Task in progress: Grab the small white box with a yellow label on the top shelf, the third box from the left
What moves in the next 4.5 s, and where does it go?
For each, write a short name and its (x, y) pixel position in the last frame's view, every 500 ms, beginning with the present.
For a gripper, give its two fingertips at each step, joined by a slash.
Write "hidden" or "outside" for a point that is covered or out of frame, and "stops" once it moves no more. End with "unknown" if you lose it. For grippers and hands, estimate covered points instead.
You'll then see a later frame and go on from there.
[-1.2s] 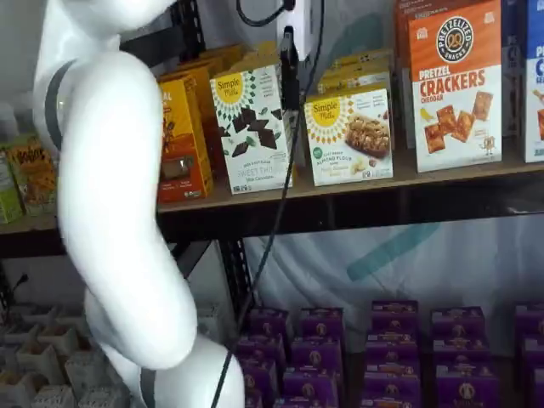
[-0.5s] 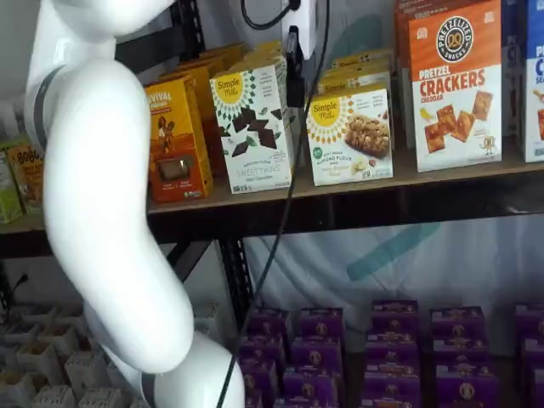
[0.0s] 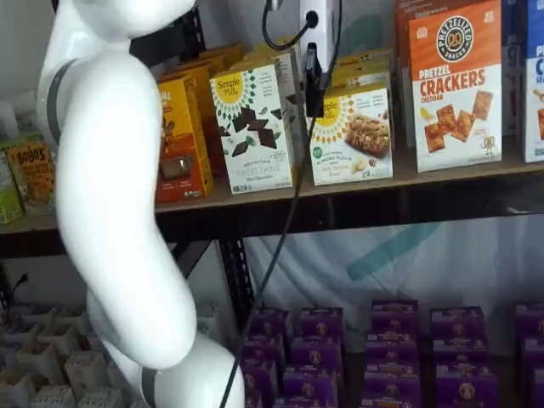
white and yellow almond flour bar box: (348, 135) (348, 135) (348, 135) (348, 135) (348, 135) (348, 135) (348, 136) (348, 136) (347, 138) (336, 144)
gripper: (316, 115)/(324, 88) (323, 121)/(330, 95) (323, 121)/(330, 102) (324, 124)/(331, 106) (324, 125)/(329, 110) (323, 124)/(328, 110) (324, 125)/(328, 113) (324, 124)/(327, 114) (325, 124)/(327, 116) (315, 127)/(319, 119)

